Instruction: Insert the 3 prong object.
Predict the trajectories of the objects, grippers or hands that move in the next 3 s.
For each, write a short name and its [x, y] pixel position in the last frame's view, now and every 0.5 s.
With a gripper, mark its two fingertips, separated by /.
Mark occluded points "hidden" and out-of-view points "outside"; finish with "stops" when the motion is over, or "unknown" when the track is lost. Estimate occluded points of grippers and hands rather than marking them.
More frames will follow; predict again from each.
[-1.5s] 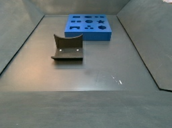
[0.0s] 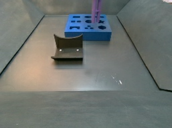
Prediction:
purple three-prong peg: [97, 3] [94, 7] [91, 9] [89, 9] [90, 11] [91, 14] [91, 17]
robot gripper: outside outside [87, 1]/[96, 4] [86, 1]/[94, 4] [86, 3]/[95, 6] [87, 7]/[96, 10] [87, 11]/[96, 14]

